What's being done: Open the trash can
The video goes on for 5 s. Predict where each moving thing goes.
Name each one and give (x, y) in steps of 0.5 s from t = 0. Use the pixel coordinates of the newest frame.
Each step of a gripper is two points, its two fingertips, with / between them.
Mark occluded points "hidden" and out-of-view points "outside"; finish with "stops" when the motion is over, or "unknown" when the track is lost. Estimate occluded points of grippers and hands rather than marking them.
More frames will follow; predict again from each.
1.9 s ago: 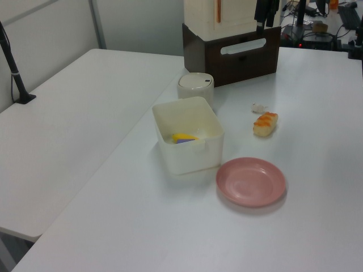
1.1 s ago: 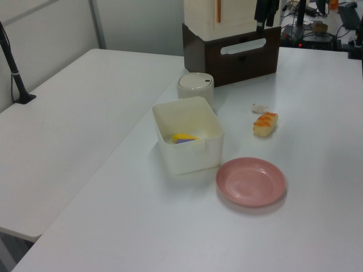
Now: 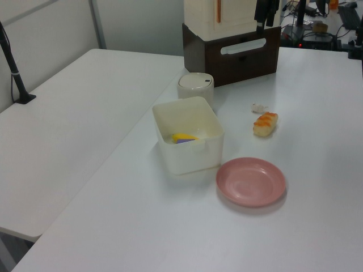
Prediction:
gripper: (269, 26)/(259, 33) (269, 25)/(261, 32) (269, 24)/(262, 32) (269, 24)/(262, 32) (264, 28)/(260, 33) (242, 41)/(242, 41) (222, 50)/(222, 50) (209, 65)/(209, 65) (205, 71)/(205, 71) (204, 75)/(204, 75) (204, 76)/(204, 77)

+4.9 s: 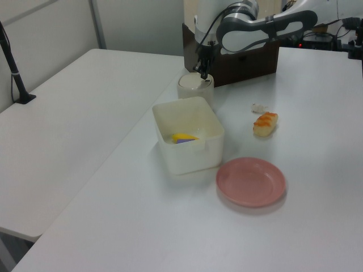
gripper: (204, 76)/(204, 77) (204, 79)/(204, 79) (204, 80)/(203, 80) (204, 79)/(204, 79) (205, 78)/(205, 78) (205, 76)/(205, 76) (207, 73)/(207, 74) (209, 75)/(209, 75) (210, 77)/(210, 77) (211, 72)/(211, 72) (224, 50)/(224, 50)

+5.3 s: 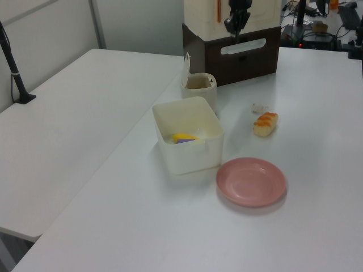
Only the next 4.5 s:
gripper: (235, 41)/(235, 42) (254, 33)/(253, 33) (261, 26)/(253, 31) (264, 19)/(254, 25) (267, 11)/(257, 17) (264, 18)/(252, 24) (266, 26)/(255, 33) stops

